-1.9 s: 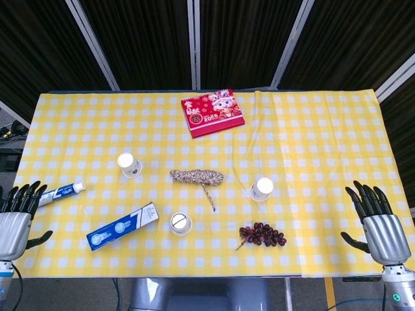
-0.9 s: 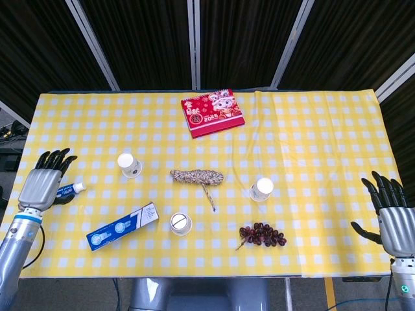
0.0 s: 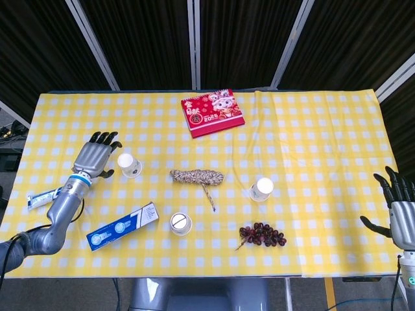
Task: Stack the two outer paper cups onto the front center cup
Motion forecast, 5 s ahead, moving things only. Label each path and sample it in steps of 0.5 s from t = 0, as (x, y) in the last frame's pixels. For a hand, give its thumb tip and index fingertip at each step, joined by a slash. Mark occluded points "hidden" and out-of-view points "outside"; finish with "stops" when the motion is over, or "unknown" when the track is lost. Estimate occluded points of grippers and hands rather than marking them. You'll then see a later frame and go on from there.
white paper cup: (130, 165) (130, 165) (132, 163) (156, 175) (174, 207) (177, 215) (177, 217) (179, 220) (181, 224) stops
left robot hand: (113, 171)/(121, 146) (123, 172)/(130, 152) (125, 168)/(132, 150) (147, 179)/(158, 162) (163, 209)/(178, 193) (165, 216)/(182, 202) (165, 220)/(183, 201) (159, 220)/(180, 193) (127, 219)/(140, 179) (84, 221)/(83, 177) (77, 221)/(73, 176)
right robot hand: (361, 217)/(374, 174) (364, 216)/(379, 174) (364, 216)/(377, 175) (364, 216)/(379, 174) (367, 216)/(383, 174) (370, 215)/(386, 173) (370, 215)/(388, 173) (370, 215)/(387, 174) (362, 218)/(376, 176) (334, 215)/(340, 176) (287, 200)/(283, 168)

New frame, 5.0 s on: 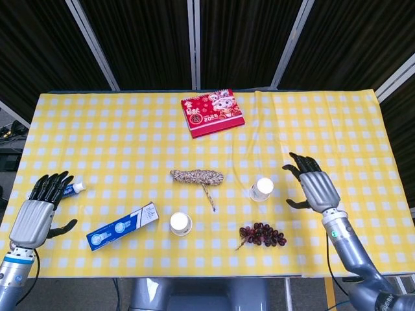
white paper cup: (261, 189) (261, 189) (261, 189) (258, 189) (247, 188) (217, 196) (194, 212) (184, 220) (181, 221) stops
right robot hand: (287, 200)/(283, 168) (266, 195)/(261, 169) (263, 197)/(257, 172) (261, 196)/(257, 175) (251, 196)/(247, 176) (223, 204)/(216, 184) (202, 220)/(192, 201) (191, 228)/(180, 209) (189, 229)/(178, 210) (187, 231)/(172, 203) (205, 219)/(191, 188)

